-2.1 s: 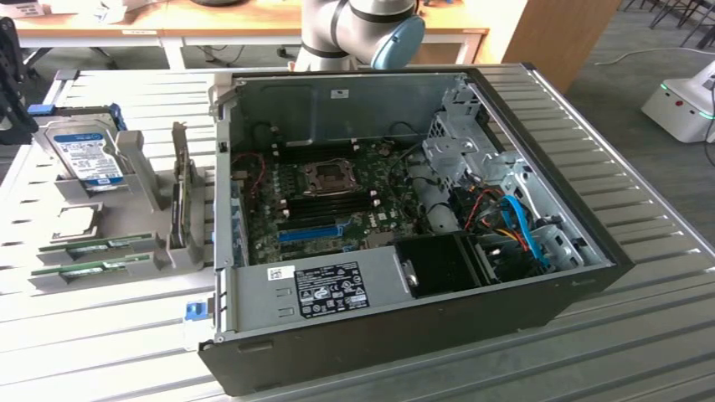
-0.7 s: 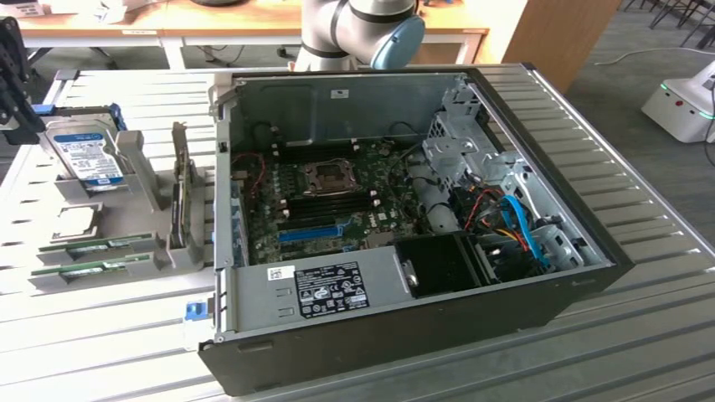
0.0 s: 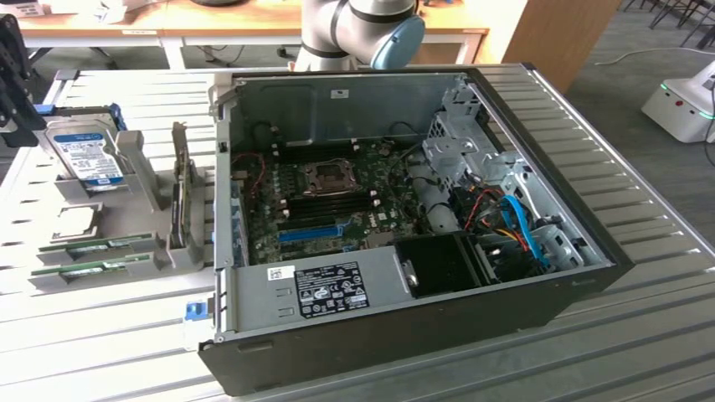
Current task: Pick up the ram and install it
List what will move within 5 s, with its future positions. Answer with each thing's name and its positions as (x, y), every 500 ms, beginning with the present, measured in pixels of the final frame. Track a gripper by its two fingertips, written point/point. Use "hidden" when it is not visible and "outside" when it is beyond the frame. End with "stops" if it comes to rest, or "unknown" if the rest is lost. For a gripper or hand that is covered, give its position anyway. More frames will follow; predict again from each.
black robot gripper: (36, 145)/(45, 128) (37, 147)/(47, 130) (40, 151)/(50, 133) (44, 158)/(54, 140) (49, 164)/(57, 146) (54, 171)/(61, 153) (58, 176)/(65, 159) (62, 182)/(69, 164) (66, 188)/(73, 170) (70, 193)/(77, 175) (73, 198)/(81, 181)

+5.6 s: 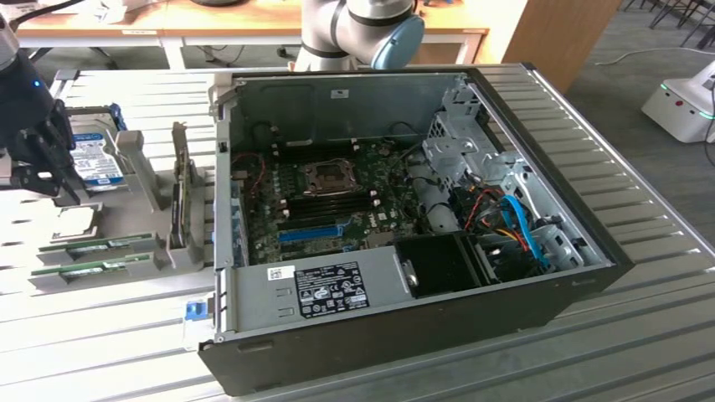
black robot gripper: (76, 203)/(84, 186) (76, 205)/(84, 187) (75, 207)/(83, 189) (73, 211)/(81, 193) (71, 214)/(79, 197) (69, 218)/(76, 200) (68, 219)/(76, 201) (70, 221)/(77, 203) (72, 225)/(80, 206) (76, 230)/(83, 211) (79, 234)/(85, 216)

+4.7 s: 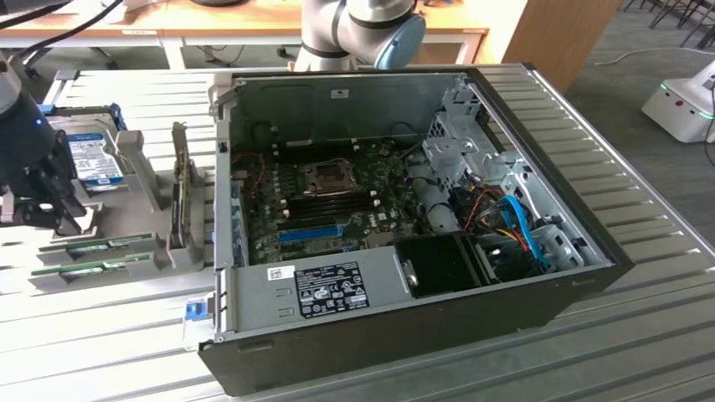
black robot gripper: (77, 232)/(84, 213) (80, 235)/(86, 217) (83, 237)/(88, 221) (85, 240)/(90, 224) (87, 242)/(91, 226) (88, 244)/(92, 228) (89, 246)/(93, 230) (91, 248)/(94, 231) (91, 250)/(94, 233) (91, 253)/(94, 236) (91, 256)/(94, 239)

